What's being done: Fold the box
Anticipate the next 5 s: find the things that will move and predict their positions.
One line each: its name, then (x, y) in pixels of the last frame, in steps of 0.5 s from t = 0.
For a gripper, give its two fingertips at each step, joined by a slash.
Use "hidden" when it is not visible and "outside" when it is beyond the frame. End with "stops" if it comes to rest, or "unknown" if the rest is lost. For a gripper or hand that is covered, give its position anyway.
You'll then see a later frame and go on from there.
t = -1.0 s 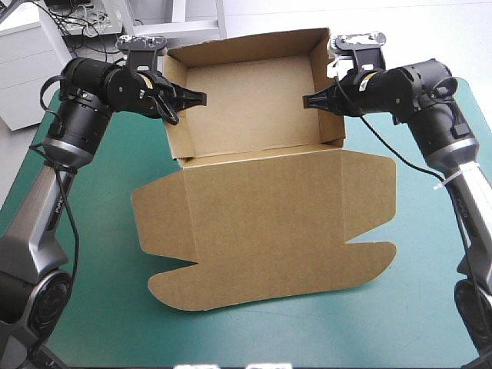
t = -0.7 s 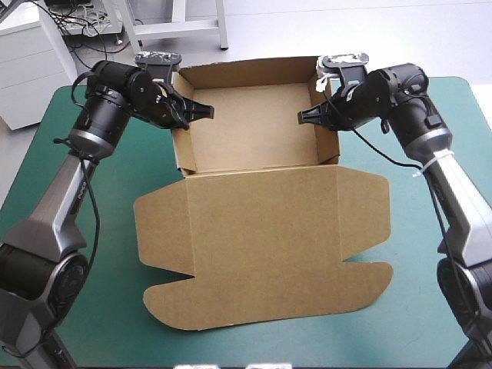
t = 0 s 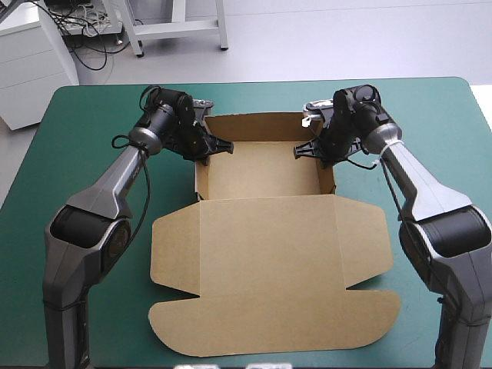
brown cardboard box: (271, 245) (268, 241) (264, 238) (263, 237) (263, 237) (264, 236) (290, 228) (345, 196) (398, 182) (423, 186) (430, 184)
left gripper: (199, 160)/(204, 160) (194, 143)/(208, 145) (189, 127)/(212, 130) (152, 106)/(180, 110) (118, 186)/(143, 200) (83, 249)/(97, 269) (66, 272)/(76, 295) stops
right gripper: (323, 164)/(328, 164) (315, 156)/(334, 155) (308, 148)/(340, 146) (311, 138)/(347, 135) (310, 144)/(344, 141) (320, 157)/(335, 156) (333, 148)/(339, 147) (388, 117)/(394, 116) (462, 116)/(465, 117) (490, 125)/(490, 133) (490, 115)/(490, 126)

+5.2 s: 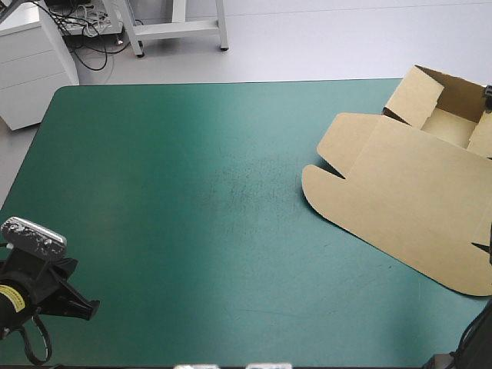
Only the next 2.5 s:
left gripper: (65, 272)/(75, 296) (74, 280)/(85, 303) (84, 288)/(96, 311) (93, 295)/(107, 318) (99, 305)/(113, 327) (103, 311)/(116, 333)
right gripper: (490, 108)/(490, 119) (458, 158)/(470, 161) (426, 208)/(449, 204) (394, 258)/(427, 246) (394, 291)/(427, 280) (394, 311)/(427, 301)

